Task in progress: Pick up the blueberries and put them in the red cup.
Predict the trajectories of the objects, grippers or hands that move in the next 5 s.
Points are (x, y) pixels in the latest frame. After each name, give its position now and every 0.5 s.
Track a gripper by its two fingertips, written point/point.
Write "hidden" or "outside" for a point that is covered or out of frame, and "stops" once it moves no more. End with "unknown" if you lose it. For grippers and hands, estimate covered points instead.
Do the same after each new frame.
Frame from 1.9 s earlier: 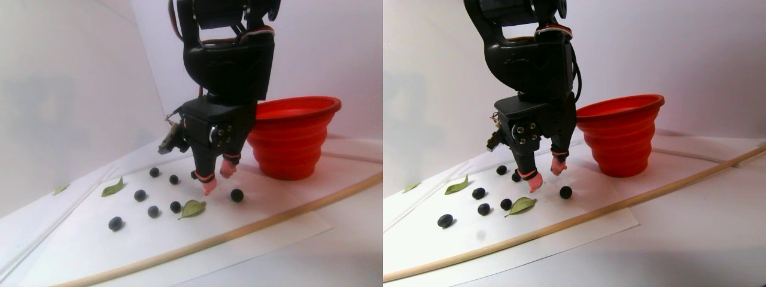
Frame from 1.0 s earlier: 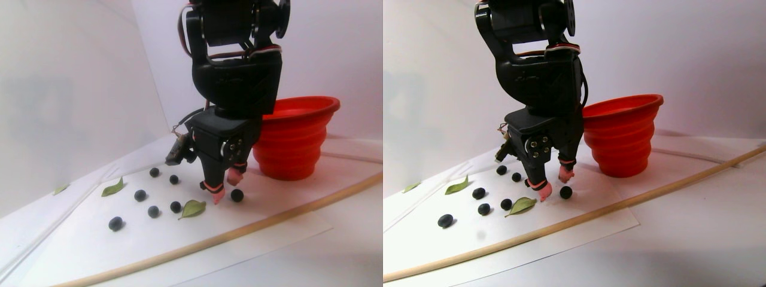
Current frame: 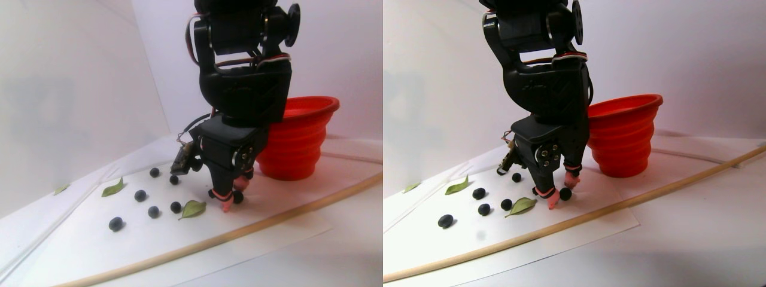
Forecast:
dark blueberry: (237, 196) (237, 196) (237, 196) (232, 187) (225, 175) (220, 159) (218, 141) (220, 123) (223, 105) (239, 95) (260, 92)
black gripper with pink tips: (225, 210)/(239, 189) (226, 210)/(239, 189) (227, 209)/(238, 190) (221, 198)/(234, 181) (213, 185)/(229, 169) (207, 167)/(225, 153) (204, 148)/(224, 136) (207, 130)/(226, 119) (210, 111)/(229, 101) (226, 101)/(244, 92) (246, 99)/(264, 88)

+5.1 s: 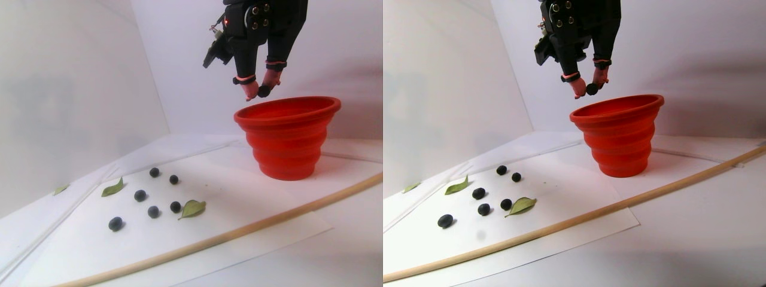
black gripper with pink tips: (250, 98)/(268, 87) (239, 98)/(261, 88) (210, 103)/(233, 94) (192, 112)/(215, 103) (182, 127)/(205, 118) (173, 143)/(197, 134) (166, 157)/(190, 148) (166, 161)/(189, 152) (165, 167)/(188, 157) (164, 172)/(186, 162) (163, 177)/(184, 167)

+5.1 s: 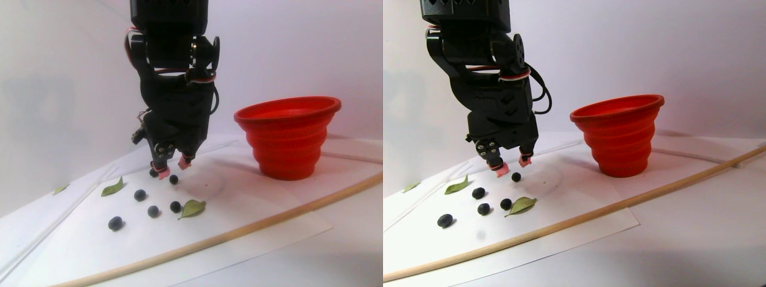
dark blueberry: (174, 179) (174, 179) (174, 179) (172, 180) (170, 181) (173, 179) (176, 170) (180, 160) (183, 148) (188, 132) (197, 117)
black gripper with pink tips: (163, 178)/(183, 167) (162, 182)/(183, 171) (163, 185)/(183, 173) (161, 188)/(180, 176) (162, 189)/(179, 177) (165, 187)/(179, 175) (168, 179)/(183, 168) (171, 168)/(187, 158) (173, 156)/(190, 146) (178, 139)/(195, 129) (187, 124)/(204, 113)

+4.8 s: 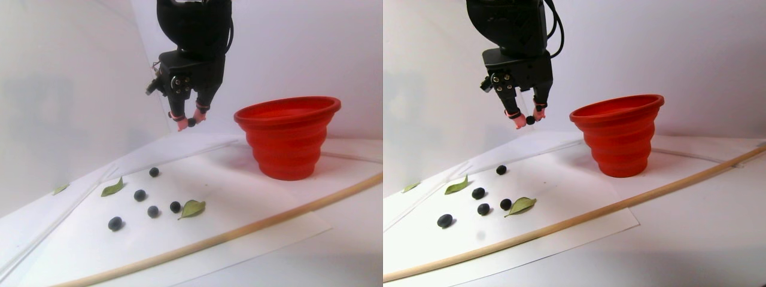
dark blueberry: (191, 122) (205, 109) (218, 100) (235, 93) (253, 96) hidden hidden hidden hidden hidden hidden
black gripper with pink tips: (182, 129)/(199, 118) (195, 116)/(212, 105) (207, 107)/(225, 96) (224, 101)/(242, 91) (241, 103)/(260, 93) (233, 104)/(253, 94) (219, 104)/(239, 94) (206, 106)/(226, 97) (192, 116)/(213, 107) (179, 125)/(200, 117) (167, 134)/(188, 127)

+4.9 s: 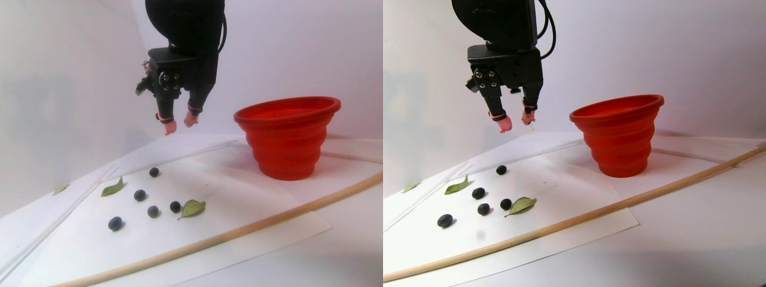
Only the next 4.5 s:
black gripper with pink tips: (169, 133)/(190, 126) (159, 141)/(180, 133) (153, 146)/(174, 139) (150, 149)/(170, 142) (147, 157)/(167, 149) (145, 163)/(164, 155) (143, 168)/(163, 159) (141, 173)/(162, 164) stops

